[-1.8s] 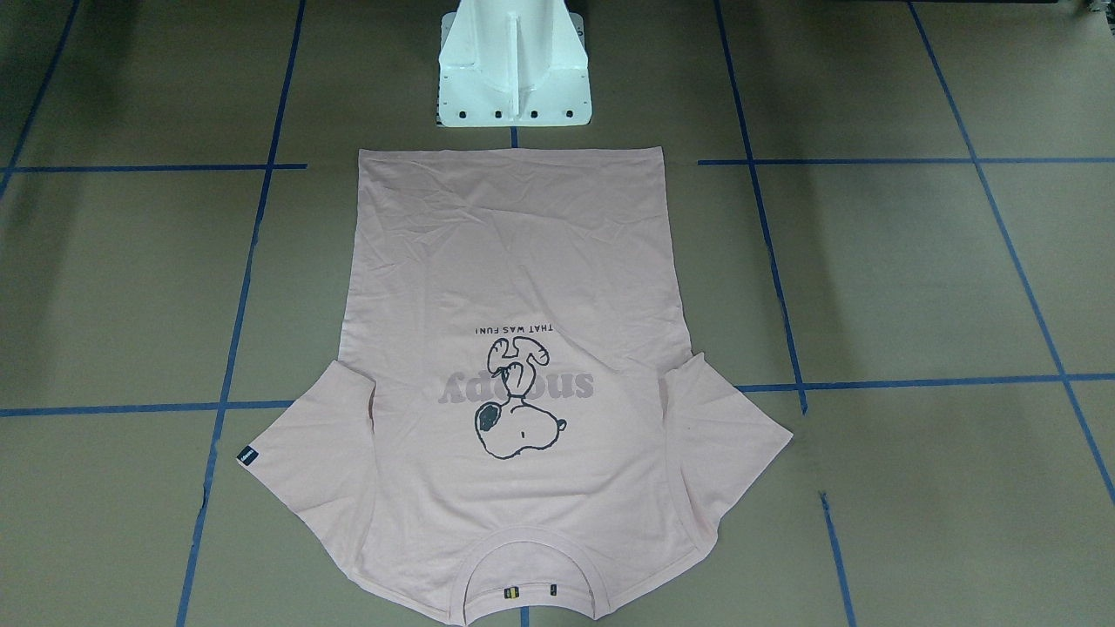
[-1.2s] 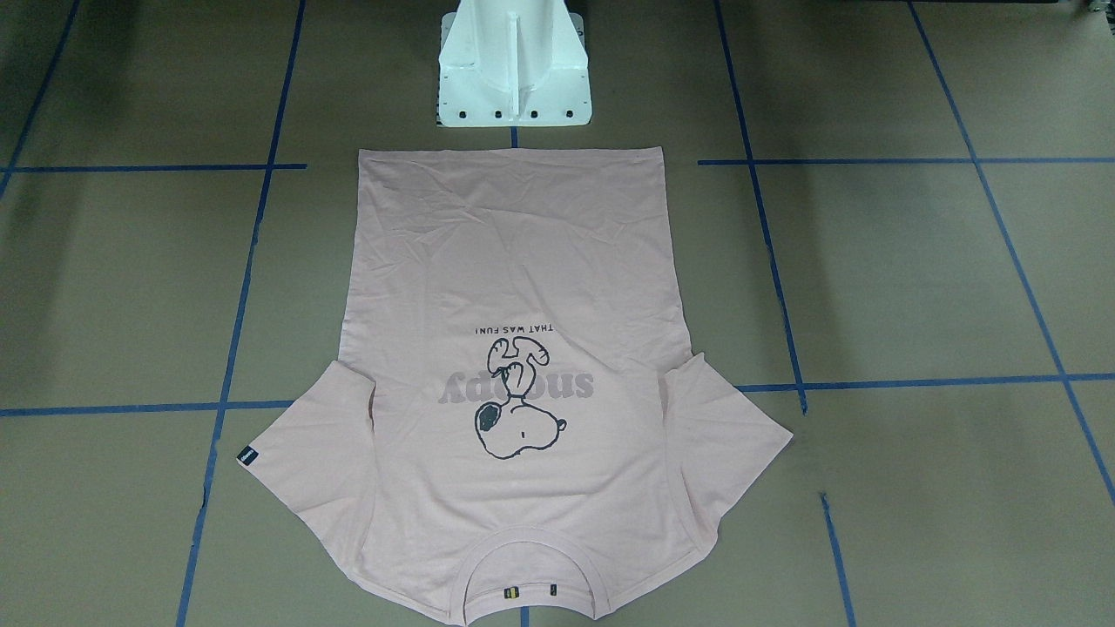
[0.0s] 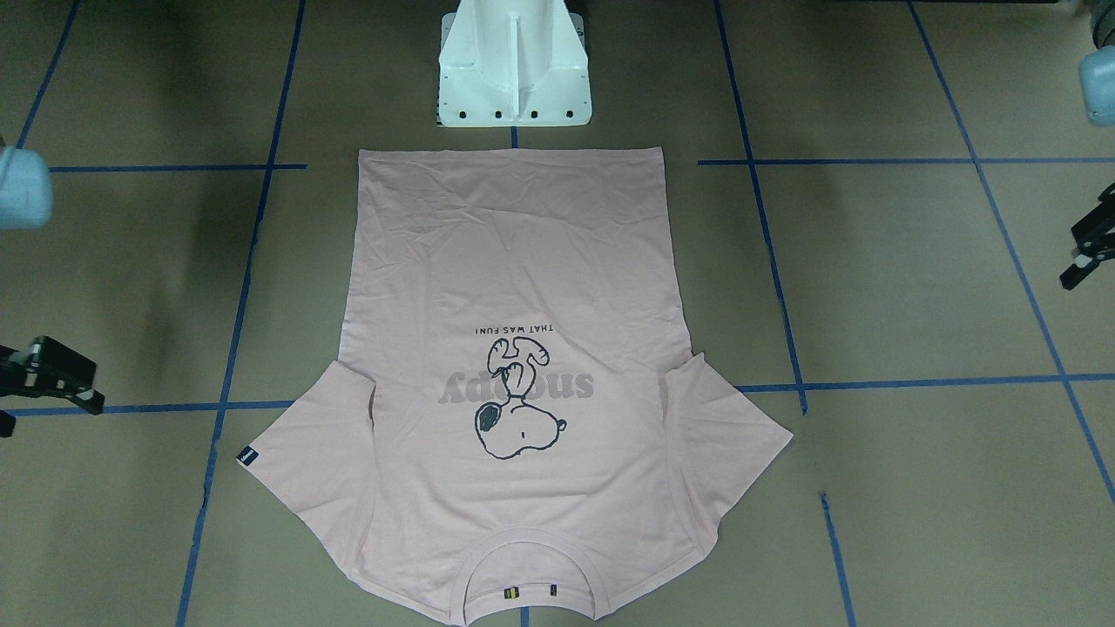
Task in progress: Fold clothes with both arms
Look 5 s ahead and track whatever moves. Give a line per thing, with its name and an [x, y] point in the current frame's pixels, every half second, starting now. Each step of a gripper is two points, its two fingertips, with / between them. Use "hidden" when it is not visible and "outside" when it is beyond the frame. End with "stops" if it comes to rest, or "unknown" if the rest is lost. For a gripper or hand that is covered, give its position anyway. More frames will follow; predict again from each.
robot's left gripper: outside/[1066, 287] [1045, 372]/[963, 345] [1003, 380]/[925, 360] [1000, 383]/[920, 362] [1000, 384]/[921, 363] [1000, 384]/[921, 363] [1001, 382]/[921, 361] [1002, 380]/[923, 359] [1003, 379]/[924, 359] [1001, 379]/[922, 360] [967, 384]/[891, 373]
robot's right gripper: [91, 414]/[7, 435] [229, 452]/[155, 469] [272, 454]/[202, 468] [279, 454]/[212, 467] [279, 460]/[220, 471] [271, 466]/[239, 473] [275, 470]/[274, 470] [344, 463]/[342, 463] [411, 491]/[410, 491] [442, 490]/[411, 498] [483, 445]/[415, 456]

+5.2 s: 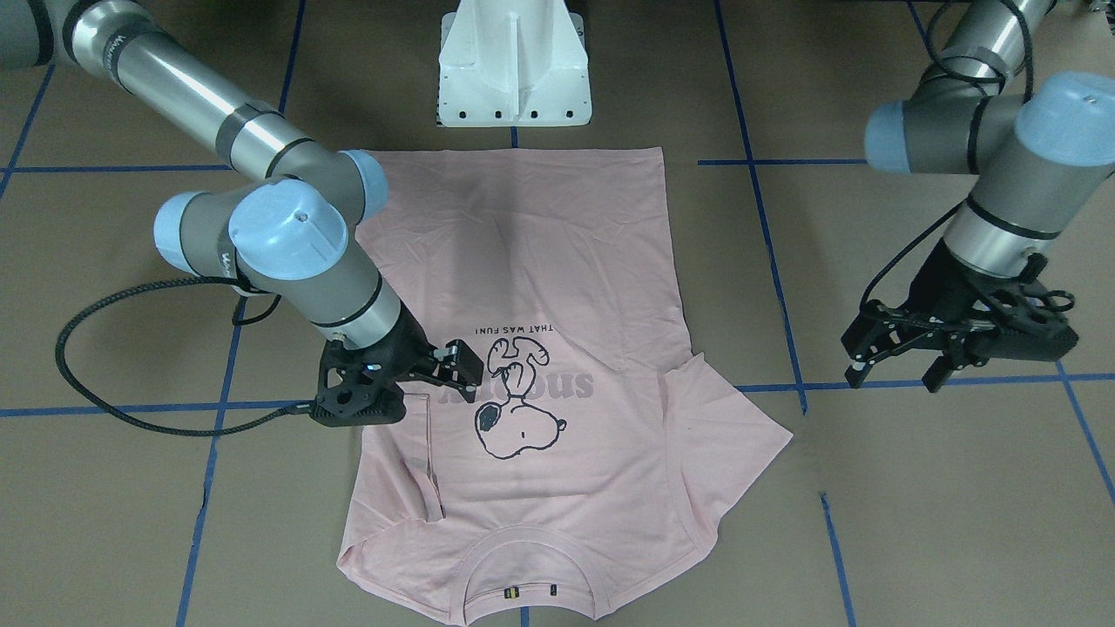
robot's left gripper: [929, 389]/[856, 383] [857, 421]/[794, 428] [825, 437]/[766, 446] [813, 438]/[757, 446] [805, 438]/[757, 445] [801, 437]/[756, 443] [775, 442]/[773, 442] [736, 424]/[735, 424] [650, 455]/[649, 455] [599, 454]/[595, 455] [594, 424]/[547, 432]
robot's right gripper: [477, 408]/[409, 413] [381, 356]/[307, 350] [351, 342]/[273, 342] [351, 341]/[273, 342] [353, 341]/[275, 342] [352, 341]/[275, 342] [353, 341]/[275, 341] [352, 341]/[274, 341] [348, 341]/[270, 341] [346, 342]/[269, 342] [352, 332]/[276, 332]

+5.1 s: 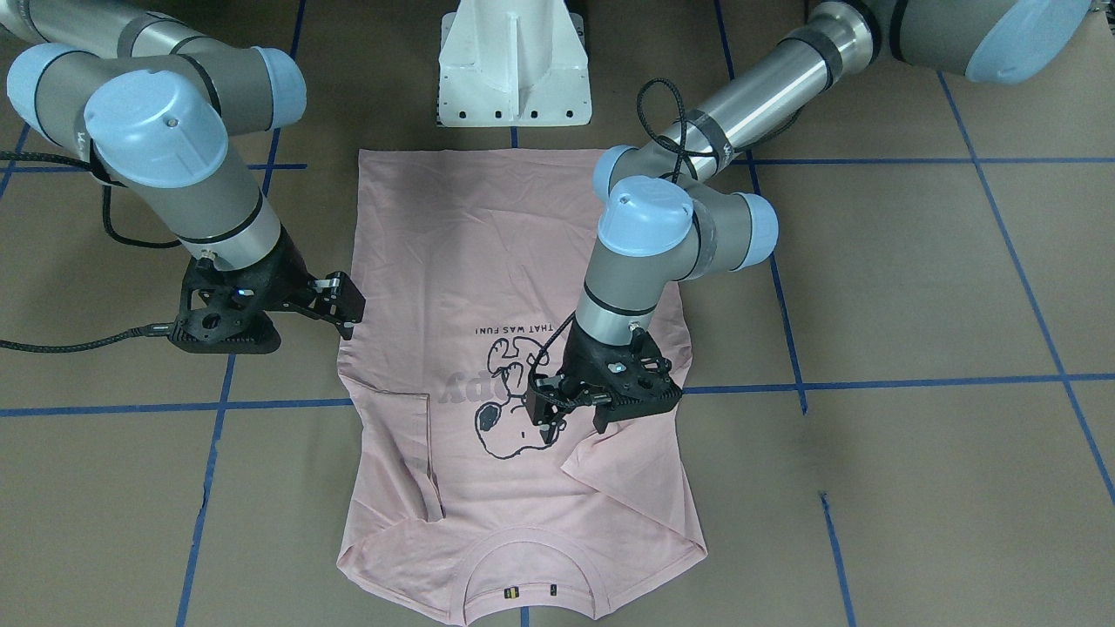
robot's left gripper: [596, 416]/[545, 424] [642, 314]/[582, 320] [680, 236]/[624, 239] [691, 225]/[635, 228] [687, 224]/[631, 226] [687, 224]/[631, 227] [686, 225]/[630, 228] [684, 224]/[628, 226] [697, 199]/[645, 205] [682, 159]/[635, 169] [683, 157]/[637, 168]
robot's right gripper: [353, 328]/[278, 327] [369, 247]/[302, 246] [400, 195]/[345, 193] [398, 169]/[346, 167] [397, 167]/[345, 164] [395, 167]/[345, 164] [382, 171]/[360, 169] [373, 168]/[372, 168] [375, 161]/[374, 161] stops

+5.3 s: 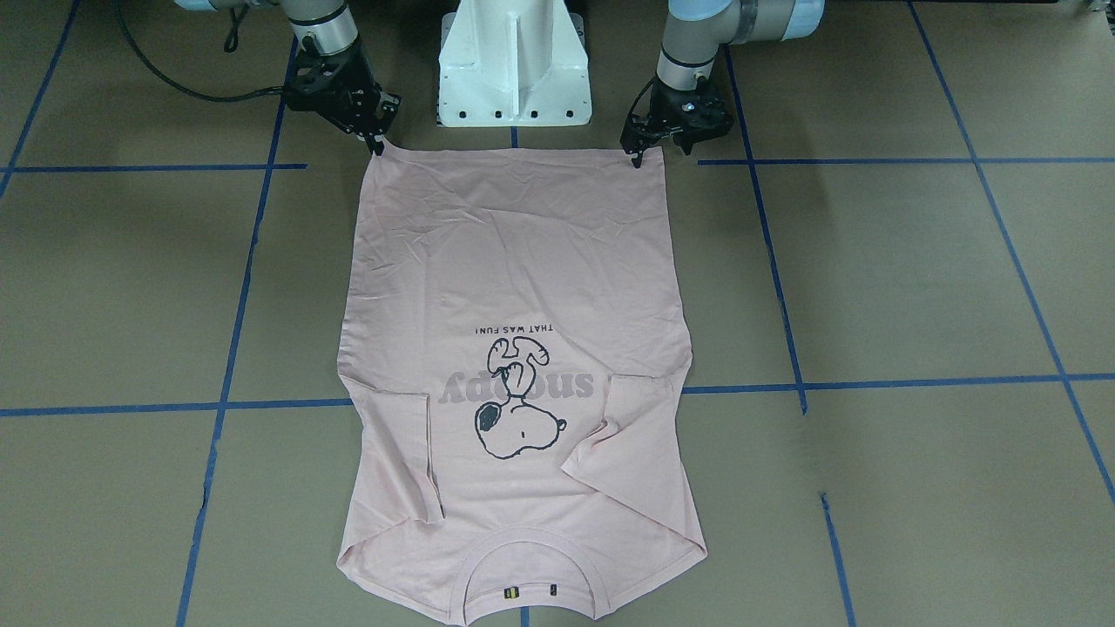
pink Snoopy T-shirt: [517, 387] [517, 387] [517, 387] [517, 387] [517, 383] [517, 376] [513, 333] [509, 289] [508, 280] [512, 324] [517, 340]
robot's left gripper: [682, 156]/[636, 167] [679, 154]/[635, 165] [674, 154]/[637, 164] [665, 156]/[642, 161] [651, 157]/[651, 157] [646, 126]/[645, 127] [649, 66]/[648, 66] [647, 39]/[646, 39] [648, 106]/[647, 106] [679, 196]/[678, 196] [704, 292]/[704, 292]
robot's right gripper: [381, 157]/[380, 157] [380, 158]/[379, 158] [379, 158]/[378, 158] [377, 158]/[376, 158] [377, 158]/[376, 158] [377, 142]/[376, 142] [365, 77]/[364, 77] [348, 45]/[347, 45] [374, 130]/[373, 130] [355, 253]/[354, 254] [352, 367]/[350, 367]

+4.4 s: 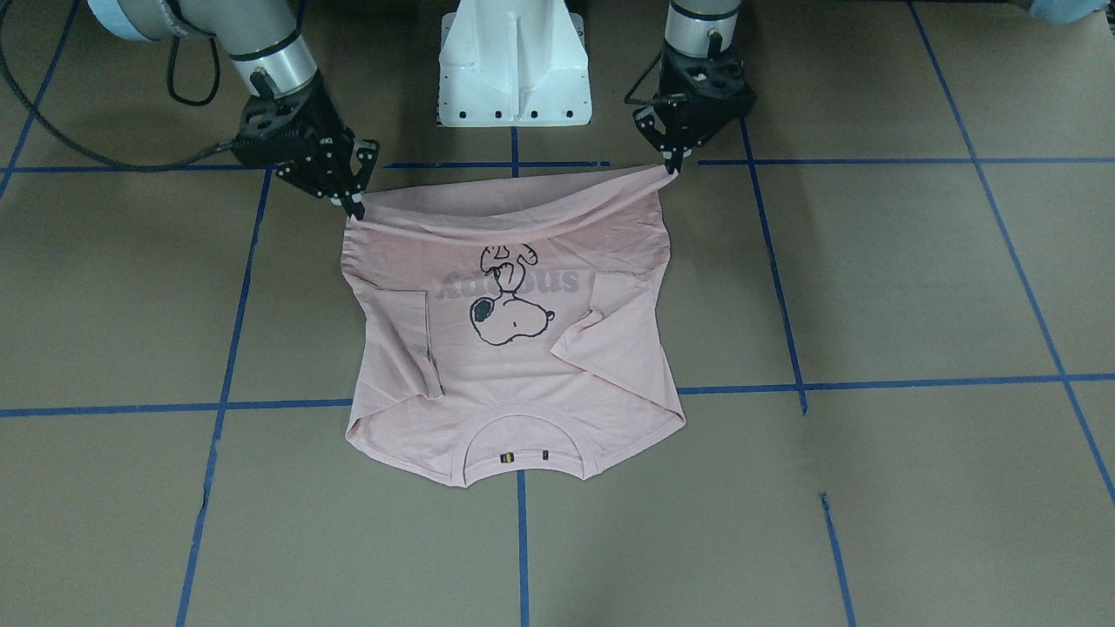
pink Snoopy T-shirt: [510, 320] [516, 336] [520, 349] [523, 362] stops
robot's left gripper: [672, 174]/[671, 174] [699, 264]/[698, 264] [730, 372]/[729, 373] [736, 398]/[735, 398] [730, 404]/[729, 404] [722, 403]/[720, 404] [734, 383]/[680, 392] [714, 351]/[651, 358] [707, 345]/[645, 353] stops
robot's right gripper: [362, 221]/[361, 222] [351, 341]/[350, 341] [341, 422]/[340, 422] [331, 458]/[330, 458] [344, 466]/[342, 466] [351, 459]/[348, 459] [385, 427]/[338, 429] [375, 346]/[315, 344] [382, 306]/[325, 304] [387, 296]/[331, 294] [388, 289]/[335, 288]

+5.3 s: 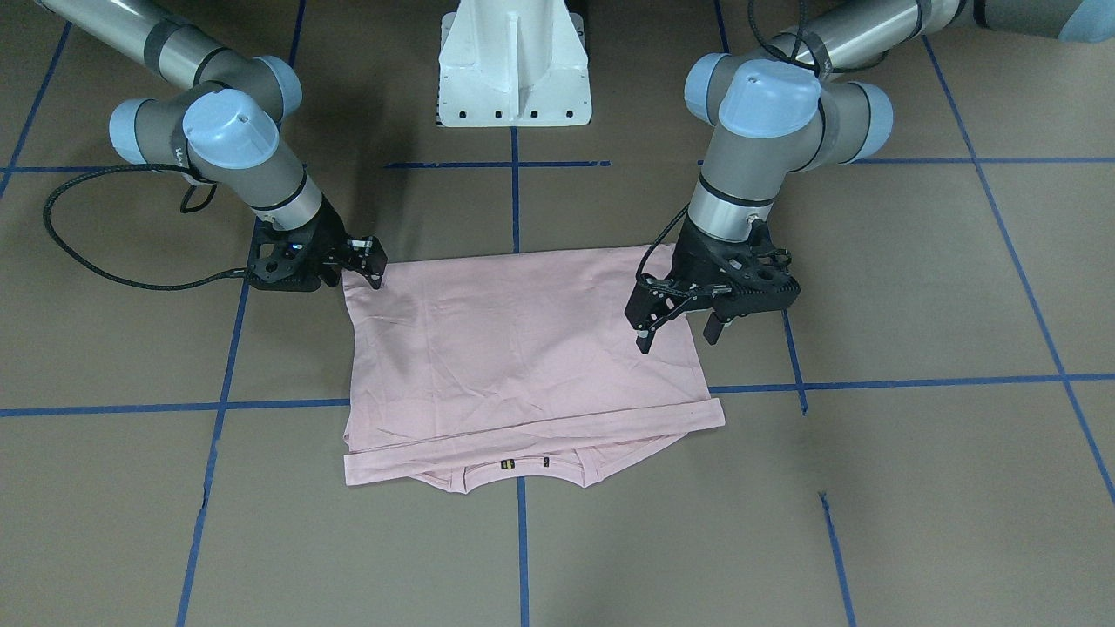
pink Snoopy T-shirt: [523, 362] [523, 362] [482, 317] [438, 267] [421, 241] stops
robot's left gripper: [706, 343]/[644, 350] [704, 340]/[642, 347] [701, 331]/[638, 338] [688, 314]/[625, 318] [670, 296]/[608, 298] [619, 211]/[565, 222] [619, 185]/[570, 203] [622, 190]/[576, 209] [620, 196]/[575, 215] [619, 204]/[574, 222] [615, 214]/[575, 230]
robot's right gripper: [380, 289]/[338, 288] [360, 285]/[357, 285] [344, 243]/[343, 243] [333, 140]/[332, 140] [360, 91]/[345, 91] [387, 134]/[336, 137] [380, 160]/[329, 164] stops

